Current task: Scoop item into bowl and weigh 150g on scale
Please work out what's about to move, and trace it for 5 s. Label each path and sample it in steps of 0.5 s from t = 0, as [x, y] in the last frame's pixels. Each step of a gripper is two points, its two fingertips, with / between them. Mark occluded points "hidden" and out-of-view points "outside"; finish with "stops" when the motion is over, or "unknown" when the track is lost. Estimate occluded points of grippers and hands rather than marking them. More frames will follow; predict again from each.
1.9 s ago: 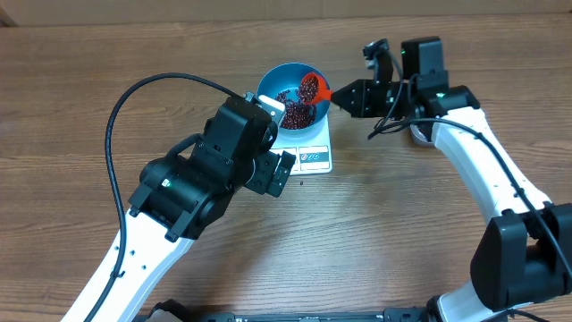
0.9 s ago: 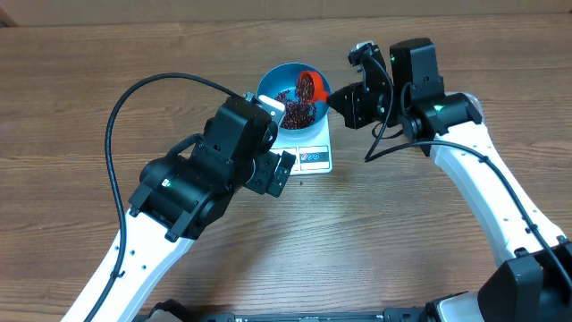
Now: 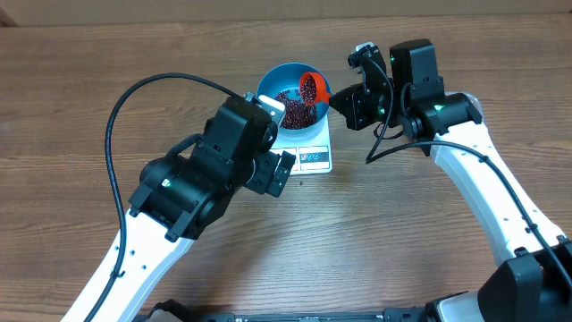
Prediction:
orange measuring scoop: [316, 90] [316, 89] [315, 89] [314, 90] [309, 92] [309, 92] [305, 90] [303, 93] [316, 91] [381, 72] [456, 86]
robot's right gripper: [334, 100]/[334, 100] [333, 101]/[333, 101] [327, 102]/[327, 102] [324, 104]/[324, 104] [322, 106]/[322, 106] [323, 106]/[323, 106] [321, 104]/[321, 104] [318, 106]/[318, 106] [319, 109]/[319, 109] [348, 90]/[348, 90] [462, 101]/[462, 101]

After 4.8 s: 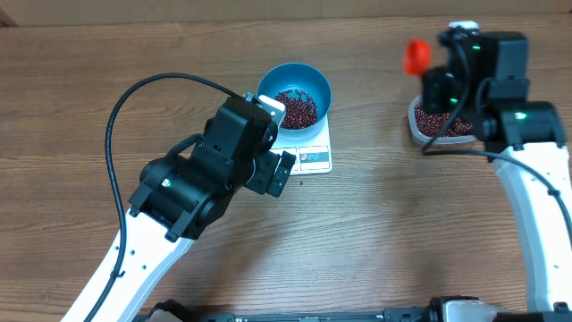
orange measuring scoop: [420, 61] [457, 100] [455, 113] [446, 117] [438, 119] [438, 120] stops
robot's right gripper: [433, 83]/[433, 83] [467, 111]/[467, 111] [462, 119]/[462, 119] [452, 122]/[452, 122] [436, 123]/[436, 123] [449, 128]/[449, 128] [444, 130]/[444, 130] [442, 126]/[442, 126] [441, 127]/[441, 127] [439, 129]/[439, 129] [449, 133]/[449, 133]

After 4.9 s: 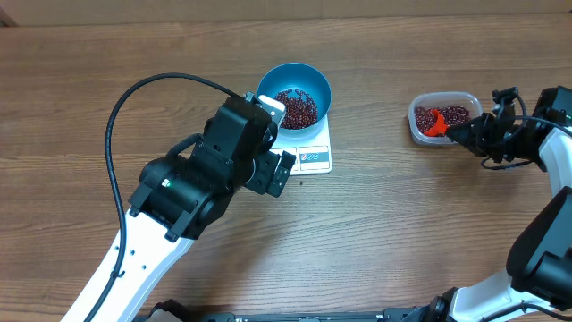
orange measuring scoop: [438, 124] [438, 123] [446, 120] [451, 120] [450, 108] [421, 91] [352, 84] [310, 84] [307, 89] stops
robot's right gripper: [448, 133]/[448, 133] [449, 130]/[449, 130] [463, 129]/[463, 129] [469, 133]/[469, 133] [473, 125]/[473, 125] [450, 112]/[450, 112] [375, 88]/[375, 88] [326, 94]/[326, 94] [325, 97]/[325, 97] [323, 104]/[323, 104] [323, 99]/[323, 99]

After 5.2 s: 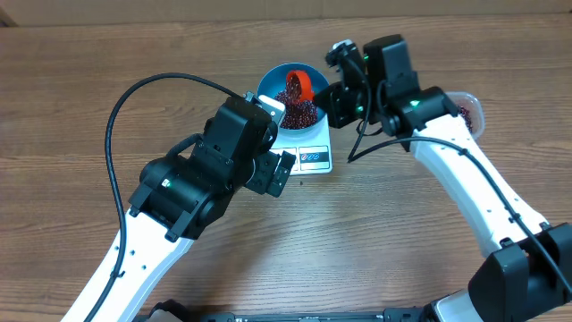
orange measuring scoop: [303, 89] [307, 89] [307, 92] [312, 89] [308, 90] [310, 92] [305, 92] [301, 92] [303, 93] [341, 80] [421, 80]
robot's right gripper: [318, 99]/[318, 99] [320, 100]/[320, 100] [321, 102]/[321, 102] [324, 100]/[324, 100] [320, 103]/[320, 103] [322, 104]/[322, 104] [314, 105]/[314, 105] [316, 104]/[316, 104] [317, 106]/[317, 106] [339, 94]/[339, 94] [454, 102]/[454, 102]

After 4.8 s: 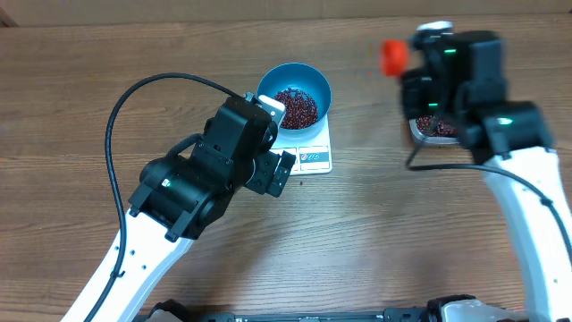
orange measuring scoop: [398, 61] [456, 109] [447, 113] [439, 116] [437, 117] stops
robot's right gripper: [414, 82]/[414, 82] [458, 119]/[458, 119] [454, 127]/[454, 127] [445, 124]/[445, 124] [441, 124]/[441, 124] [433, 125]/[433, 125] [432, 126]/[432, 126] [439, 125]/[439, 125] [439, 129]/[439, 129] [448, 128]/[448, 128] [448, 127]/[448, 127]

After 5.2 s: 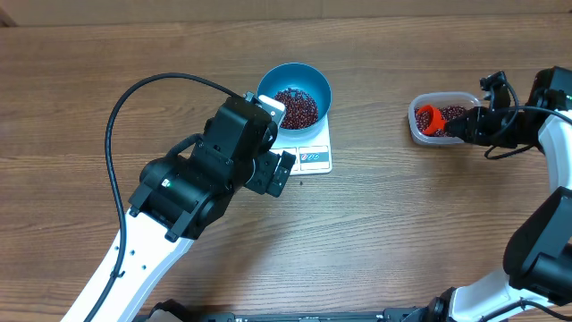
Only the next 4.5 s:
orange measuring scoop: [434, 122] [442, 125] [446, 123] [441, 115] [424, 105] [361, 91] [311, 92] [308, 95] stops
robot's right gripper: [449, 128]/[449, 128] [459, 134]/[459, 134] [465, 132]/[465, 132] [464, 126]/[464, 126] [446, 119]/[446, 119] [380, 96]/[380, 96] [328, 103]/[328, 103] [324, 103]/[324, 103] [324, 101]/[324, 101] [321, 105]/[321, 105]

